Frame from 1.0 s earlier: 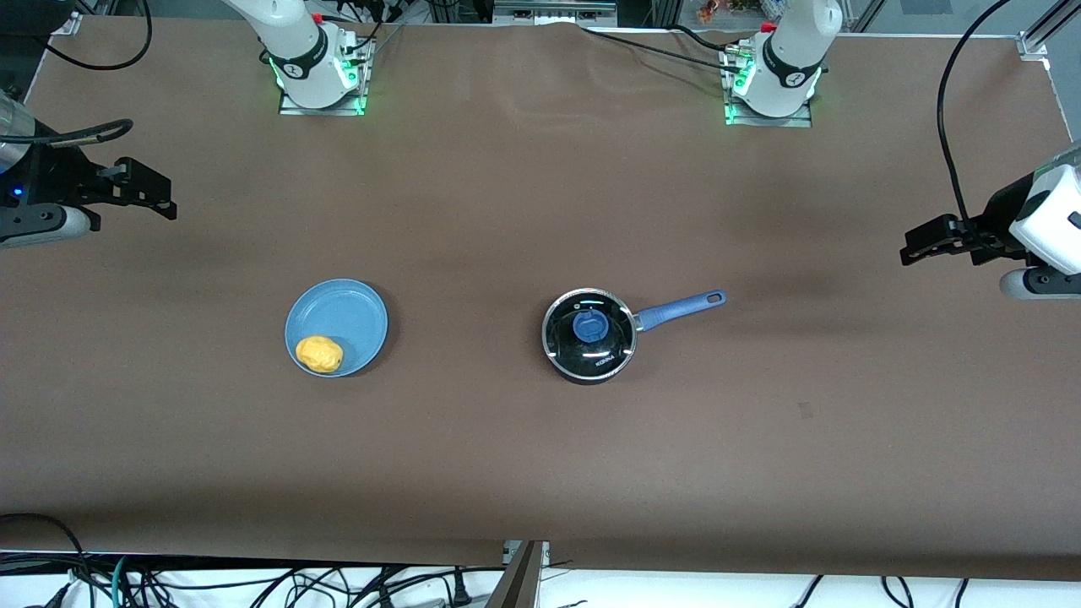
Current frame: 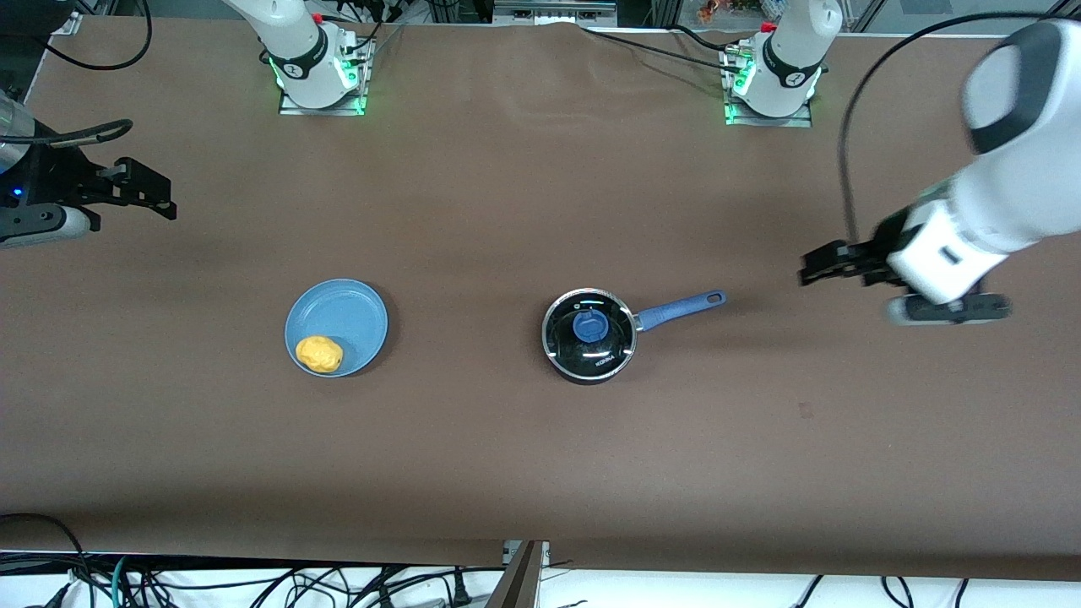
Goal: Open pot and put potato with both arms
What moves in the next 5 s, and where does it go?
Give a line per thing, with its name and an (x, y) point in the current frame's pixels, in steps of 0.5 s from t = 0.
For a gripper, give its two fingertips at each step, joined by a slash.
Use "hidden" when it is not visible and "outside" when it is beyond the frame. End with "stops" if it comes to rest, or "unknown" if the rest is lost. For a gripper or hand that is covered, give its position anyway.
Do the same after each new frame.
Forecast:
glass lid with blue knob: (588, 333) (588, 333) (588, 333) (588, 333) (588, 333) (588, 333) (588, 333) (588, 338) (642, 352) (811, 361) (873, 349)
yellow potato: (319, 353) (319, 353) (319, 353) (319, 353) (319, 353) (319, 353) (319, 353) (324, 355) (326, 355) (342, 353) (426, 322)
robot's left gripper: (804, 280)/(863, 279) (653, 312)/(706, 302) (589, 324)/(639, 312) (569, 330)/(615, 315) (568, 334)/(614, 319) (568, 336)/(610, 322) (576, 340)/(607, 329) (576, 343)/(607, 331) (625, 352)/(661, 345) (805, 362)/(844, 368) (883, 341)/(917, 354)
robot's right gripper: (102, 225)/(172, 214) (101, 225)/(171, 214) (100, 225)/(170, 215) (105, 230)/(173, 220) (154, 259)/(215, 250) (219, 306)/(271, 291) (285, 355)/(330, 329) (298, 367)/(338, 338) (304, 364)/(340, 337) (325, 354)/(352, 337) (401, 325)/(431, 320)

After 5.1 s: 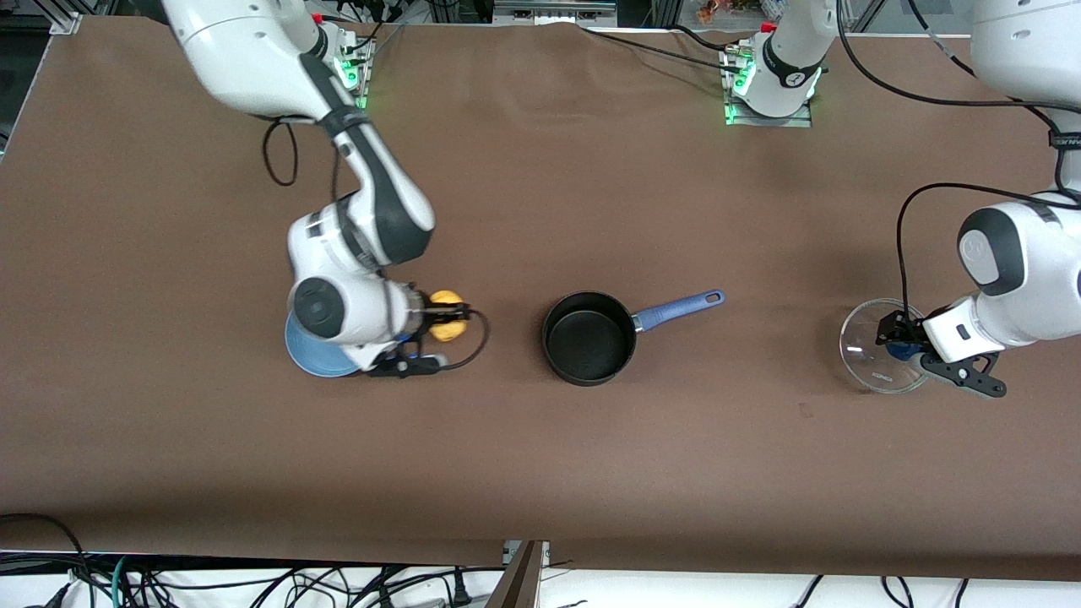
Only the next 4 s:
yellow potato: (446, 314) (562, 319) (589, 353) (598, 350) (605, 341) stops
robot's left gripper: (884, 341)/(917, 354) (877, 341)/(906, 354) (880, 342)/(921, 359) (903, 320)/(954, 334) (927, 278)/(991, 285) (935, 240)/(1003, 241) (928, 245)/(996, 247) stops
robot's right gripper: (430, 317)/(462, 315) (549, 309)/(578, 316) (552, 322)/(594, 332) (467, 347)/(513, 358) (350, 310)/(404, 314) (230, 220)/(290, 218) (171, 206)/(235, 199) (150, 205)/(217, 195) (142, 205)/(209, 195)

